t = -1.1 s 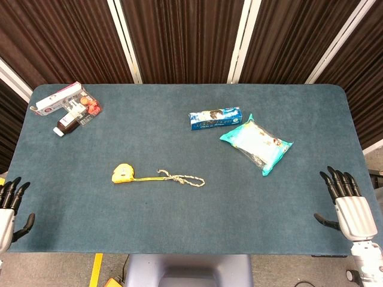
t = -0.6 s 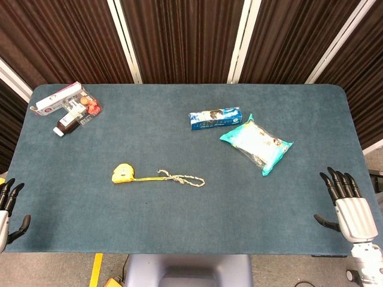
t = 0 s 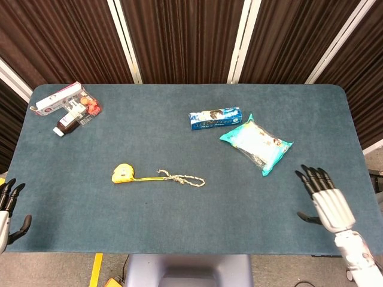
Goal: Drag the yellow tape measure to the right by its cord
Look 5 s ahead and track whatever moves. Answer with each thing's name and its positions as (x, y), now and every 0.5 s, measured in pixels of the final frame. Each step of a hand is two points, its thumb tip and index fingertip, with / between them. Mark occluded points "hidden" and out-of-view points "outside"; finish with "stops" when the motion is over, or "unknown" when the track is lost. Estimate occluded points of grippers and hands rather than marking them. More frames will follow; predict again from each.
yellow tape measure with cord: (123, 173) (123, 173) (123, 173) (123, 173) (123, 173) (123, 173) (123, 173) (123, 173) (123, 173) (123, 173) (133, 177)
left robot hand: (30, 215)/(25, 184) (27, 216)/(21, 184) (24, 216)/(18, 184) (23, 214)/(16, 182) (22, 215)/(16, 183) stops
right robot hand: (298, 213)/(296, 171) (251, 199)/(236, 162) (222, 194)/(209, 164) (208, 190)/(199, 168) (201, 186)/(197, 174) (199, 184)/(197, 177) (198, 184)/(197, 178) (198, 184)/(197, 179) (197, 186)/(196, 181) (202, 185)/(202, 181) (215, 182)/(214, 178)

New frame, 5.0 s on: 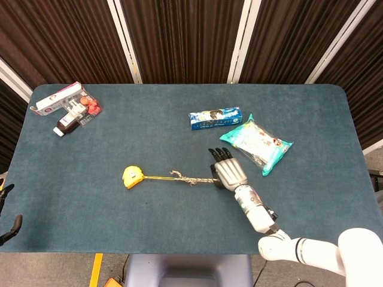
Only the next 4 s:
yellow tape measure with cord: (133, 177) (161, 179) (207, 181) (248, 181) (256, 181) stops
right robot hand: (215, 182)/(214, 178) (245, 177)/(245, 172) (292, 174)/(293, 169) (339, 171)/(342, 166) (330, 175)/(338, 145) (279, 179)/(282, 138) (256, 192)/(254, 151) (299, 203)/(306, 161) (327, 203)/(340, 161)

